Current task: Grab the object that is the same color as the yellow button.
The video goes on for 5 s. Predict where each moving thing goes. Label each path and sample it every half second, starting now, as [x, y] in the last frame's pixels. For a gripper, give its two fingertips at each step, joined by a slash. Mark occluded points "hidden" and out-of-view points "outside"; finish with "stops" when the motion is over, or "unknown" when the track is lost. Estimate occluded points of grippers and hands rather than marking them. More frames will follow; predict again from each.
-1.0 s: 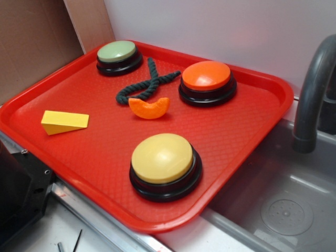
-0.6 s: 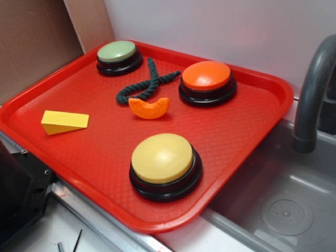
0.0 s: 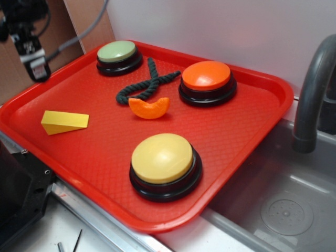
yellow wedge block: [63, 122] [62, 122] [59, 125] [60, 129] [60, 129] [60, 129] [60, 129] [75, 121] [79, 119] [76, 128] [74, 133]
robot's right gripper: [43, 63]/[51, 74] [51, 101]/[52, 120] [58, 111]/[61, 133] [64, 108]/[64, 129] [64, 107]/[64, 128] [73, 106]/[54, 130] [69, 115]/[39, 141] [86, 115]/[58, 138] [93, 106]/[69, 128] [70, 103]/[46, 127] [63, 102]/[61, 115]

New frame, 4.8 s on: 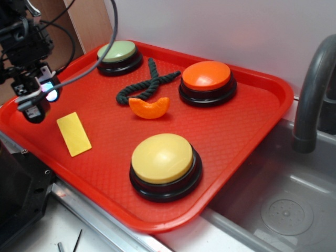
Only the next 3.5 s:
yellow wedge block: [74, 133] [74, 133] [74, 133] [74, 133] [73, 133] [65, 132] [56, 93] [38, 55]
robot's right gripper: [61, 101]/[50, 119] [66, 100]/[70, 112] [58, 115]/[80, 122] [37, 136]/[78, 132] [56, 139]/[96, 132] [62, 135]/[92, 130] [64, 92]/[84, 92] [54, 51]/[63, 58]

